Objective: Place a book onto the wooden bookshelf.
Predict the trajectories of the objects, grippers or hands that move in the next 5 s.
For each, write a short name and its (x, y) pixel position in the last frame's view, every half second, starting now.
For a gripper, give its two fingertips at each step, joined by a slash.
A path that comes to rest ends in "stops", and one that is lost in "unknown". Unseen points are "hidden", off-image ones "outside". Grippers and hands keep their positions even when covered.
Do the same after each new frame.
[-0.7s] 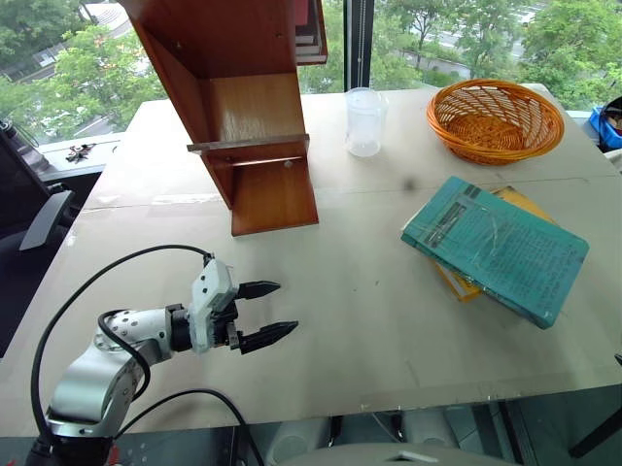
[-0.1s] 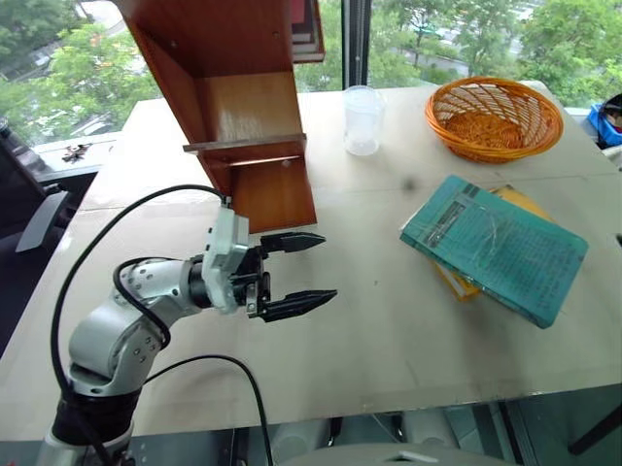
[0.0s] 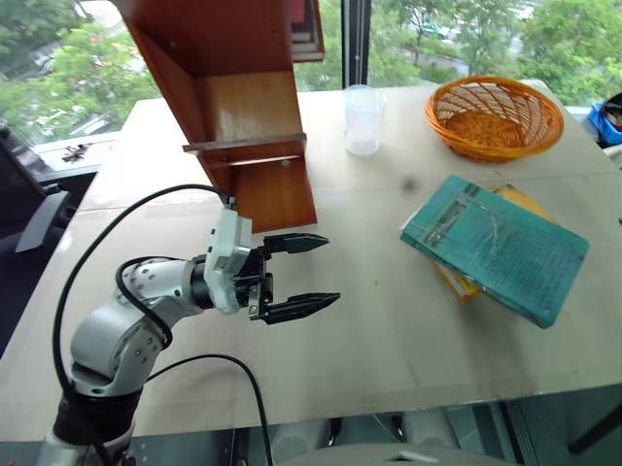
teal book: (496, 248) (479, 248) (456, 256) (437, 265) (428, 273) (422, 276) (423, 276) (429, 274) (407, 263) (386, 222) (442, 78)
yellow book: (485, 243) (470, 243) (448, 249) (435, 250) (438, 249) (437, 249) (437, 251) (442, 252) (441, 251) (439, 249) (445, 249)
left gripper: (329, 241)/(340, 295) (324, 244)/(341, 295) (318, 249)/(336, 297) (312, 260)/(328, 306) (311, 277)/(327, 302) (336, 280)/(348, 284) (364, 277)/(375, 271) (380, 273)/(391, 266) (362, 264)/(372, 257) (335, 232)/(344, 227) (348, 120)/(363, 128)
right gripper: outside (534, 221)/(537, 226) (536, 226)/(540, 230) (504, 238)/(508, 243) (493, 248)/(490, 256) (517, 263)/(504, 304) (537, 253)/(529, 319) (540, 241)/(534, 309) (537, 230)/(526, 293) (533, 211)/(518, 268) (523, 196)/(506, 251)

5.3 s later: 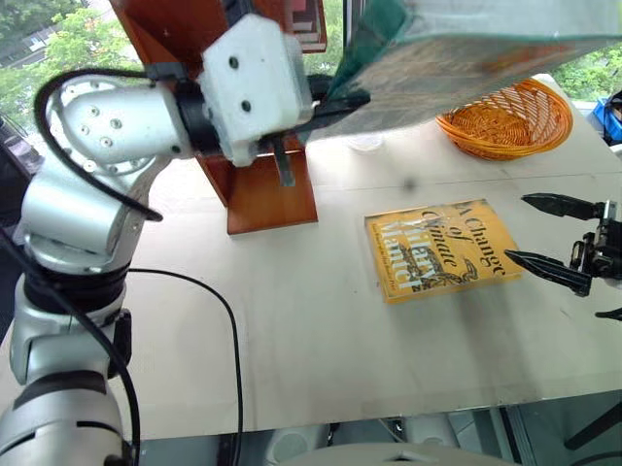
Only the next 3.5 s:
teal book: (452, 53) (340, 66) (277, 60) (233, 87) (241, 105) (257, 118) (257, 120) (263, 120)
yellow book: (442, 249) (439, 248) (439, 248) (430, 244) (427, 242) (431, 244) (434, 243) (437, 244)
left gripper: (354, 87)/(370, 97) (303, 77)/(312, 89) (247, 50)/(251, 68) (233, 76)/(236, 93) (255, 97)/(259, 118) (272, 109)/(288, 160) (325, 201)/(345, 240) (301, 226)/(327, 261)
right gripper: (521, 198)/(503, 251) (510, 188)/(491, 242) (501, 185)/(482, 238) (501, 185)/(481, 236) (501, 179)/(480, 229) (509, 176)/(488, 226) (522, 168)/(501, 221) (546, 171)/(520, 224)

